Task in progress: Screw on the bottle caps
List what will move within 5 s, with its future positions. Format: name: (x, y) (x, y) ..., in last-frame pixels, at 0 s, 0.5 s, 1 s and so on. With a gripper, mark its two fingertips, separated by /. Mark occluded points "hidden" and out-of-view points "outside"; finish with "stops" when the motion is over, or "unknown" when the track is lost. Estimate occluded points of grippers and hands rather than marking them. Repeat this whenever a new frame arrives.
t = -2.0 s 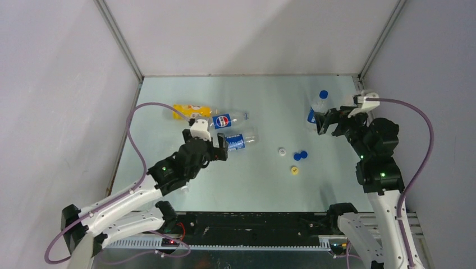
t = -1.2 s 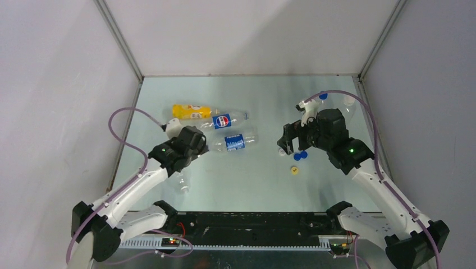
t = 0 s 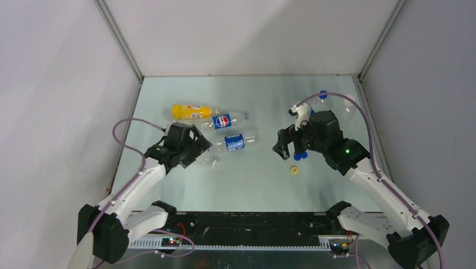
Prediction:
clear unlabeled plastic bottle: (200, 155) (201, 157) (202, 158) (210, 158) (226, 164) (237, 169) (237, 172) (239, 169) (240, 159) (233, 155) (227, 154)
robot's left gripper: (195, 158)/(211, 145) (181, 140)/(200, 152) (190, 150)/(196, 169) (205, 155)/(209, 169) (231, 159)/(238, 171) (232, 158)/(243, 174) (225, 165)/(232, 183) (232, 169)/(236, 182) (230, 161)/(236, 174) (227, 152)/(235, 165) (225, 151)/(233, 164)
robot's right gripper: (274, 148)/(291, 136) (270, 160)/(283, 142) (270, 162)/(280, 142) (271, 163)/(283, 143) (277, 156)/(292, 140) (282, 158)/(300, 144) (283, 160)/(301, 148) (281, 159)/(301, 152) (281, 151)/(300, 147) (280, 148)/(292, 146) (279, 149)/(287, 148)

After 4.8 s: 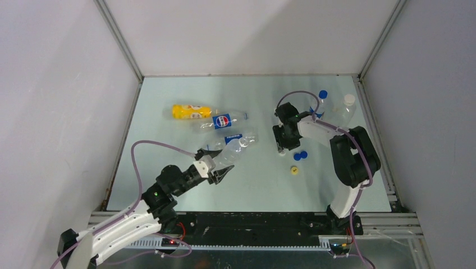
clear unlabeled plastic bottle: (228, 155) (227, 154) (233, 158) (240, 162) (247, 166) (249, 168) (248, 171) (246, 172) (244, 170) (242, 165) (241, 160)
white bottle cap: (282, 152) (282, 152) (282, 152) (278, 145) (277, 153) (274, 161) (271, 165) (269, 168) (266, 166) (262, 161) (261, 157)
robot's left gripper: (225, 152)/(234, 164) (225, 150)/(234, 163) (230, 154)/(237, 168) (236, 158)/(241, 172) (243, 163)/(246, 178) (244, 165)/(246, 181) (243, 167)/(245, 182) (242, 169)/(240, 184) (240, 166)/(239, 181) (237, 160)/(238, 175) (236, 153)/(239, 168)
robot's right gripper: (280, 150)/(289, 149) (279, 150)/(285, 149) (277, 148)/(282, 147) (278, 140)/(282, 136) (278, 158)/(279, 151) (272, 166)/(272, 158) (270, 168)/(270, 161) (270, 171)/(268, 163) (268, 169)/(267, 162) (262, 164)/(263, 158) (262, 157)/(265, 154)

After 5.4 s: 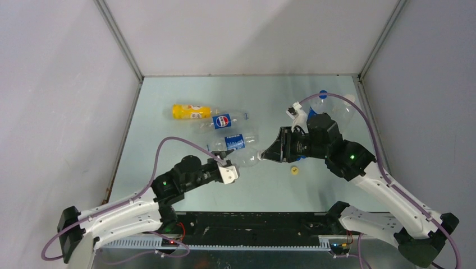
clear unlabeled plastic bottle: (241, 158) (242, 156) (245, 157) (247, 167) (247, 169) (247, 169) (245, 167) (242, 157) (241, 153) (241, 155) (247, 167)
white bottle cap: (261, 155) (263, 151) (263, 152) (266, 164) (267, 165) (268, 165) (265, 163) (262, 153) (260, 149) (258, 149) (267, 163)
robot's left gripper: (235, 152)/(240, 166) (236, 151)/(242, 165) (238, 155)/(241, 169) (242, 164)/(243, 179) (242, 165)/(242, 180) (243, 165)/(243, 180) (241, 163)/(242, 178) (236, 149)/(242, 163) (235, 146)/(241, 160) (234, 151)/(240, 164) (244, 163)/(244, 178)
robot's right gripper: (263, 155)/(267, 154) (264, 152)/(277, 145) (275, 167)/(280, 144) (273, 168)/(272, 151) (271, 171)/(269, 157) (270, 171)/(268, 160) (267, 167)/(267, 160) (262, 155)/(265, 151) (261, 151)/(268, 146) (271, 162)/(278, 144) (274, 169)/(274, 149)

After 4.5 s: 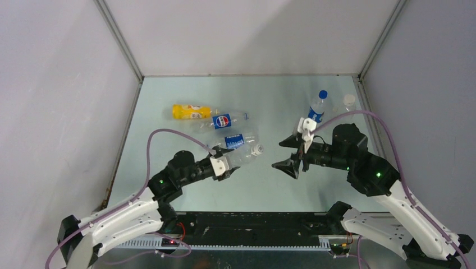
clear unlabeled plastic bottle: (241, 155) (248, 168) (249, 171) (249, 170) (246, 165) (243, 157) (244, 155) (246, 161) (248, 172) (248, 170) (245, 163)
white bottle cap: (258, 149) (268, 165) (269, 169) (269, 168) (265, 162) (262, 154) (262, 152) (263, 158) (266, 169) (266, 168) (263, 161)
robot's left gripper: (235, 152)/(240, 166) (244, 164)/(244, 179) (246, 167)/(245, 181) (247, 167)/(246, 182) (244, 161)/(245, 176) (237, 152)/(242, 165) (235, 150)/(241, 163) (241, 161)/(242, 175) (244, 170)/(242, 184) (244, 169)/(243, 183) (242, 164)/(242, 178)
robot's right gripper: (272, 164)/(278, 144) (274, 169)/(273, 150) (271, 174)/(269, 160) (270, 172)/(269, 163) (266, 165)/(266, 157) (261, 155)/(265, 151) (265, 156)/(276, 143) (275, 174)/(277, 151) (271, 176)/(269, 158) (268, 176)/(266, 163) (264, 167)/(265, 161)

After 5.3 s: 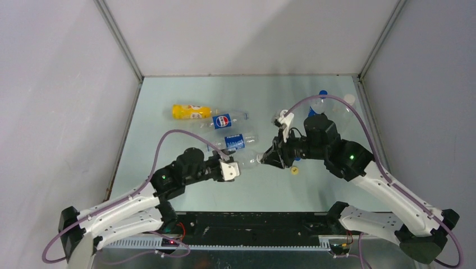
clear unlabeled plastic bottle: (243, 160) (243, 158) (244, 159) (246, 166) (247, 170) (245, 165) (243, 161) (245, 166) (247, 171) stops
white bottle cap: (261, 158) (261, 157) (261, 157) (263, 163) (264, 168) (261, 162) (259, 159) (262, 164) (265, 169) stops
robot's left gripper: (236, 154)/(239, 168) (232, 148)/(236, 160) (234, 151)/(237, 165) (240, 166)/(239, 180) (241, 168)/(239, 182) (240, 167)/(239, 181) (232, 152)/(235, 166) (232, 151)/(234, 165) (239, 167)/(238, 181) stops
robot's right gripper: (262, 159)/(264, 155) (259, 154)/(264, 152) (271, 160)/(277, 141) (269, 168)/(269, 153) (267, 172)/(265, 159) (263, 169)/(262, 161) (258, 156)/(262, 153) (265, 156)/(270, 145) (270, 170)/(270, 155) (268, 176)/(266, 164) (266, 173)/(265, 165)

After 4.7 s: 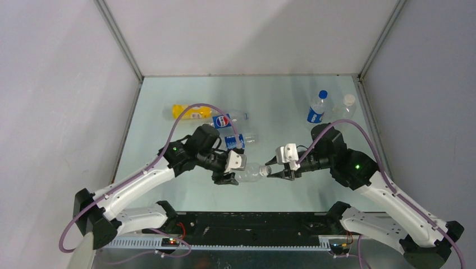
clear unlabeled plastic bottle: (248, 172) (246, 167) (244, 161) (243, 156) (244, 154) (246, 154) (248, 153) (288, 138) (316, 139) (323, 142) (324, 142)
white bottle cap: (266, 171) (263, 166) (261, 162) (259, 152) (260, 147) (263, 146) (265, 142) hidden hidden hidden hidden
robot's left gripper: (241, 169)/(239, 183) (238, 163)/(238, 177) (234, 152)/(238, 165) (232, 151)/(238, 164) (242, 151)/(248, 165) (246, 153)/(252, 167) (245, 150)/(252, 166) (226, 136)/(242, 155) (212, 132)/(231, 147) stops
robot's right gripper: (267, 175)/(265, 165) (263, 169)/(263, 161) (260, 158)/(263, 155) (263, 157)/(276, 138) (265, 155)/(277, 134) (255, 152)/(264, 137) (258, 144)/(261, 140) (290, 121)/(296, 119) (331, 120)/(338, 121) (333, 123)/(340, 125) (332, 122)/(342, 125)

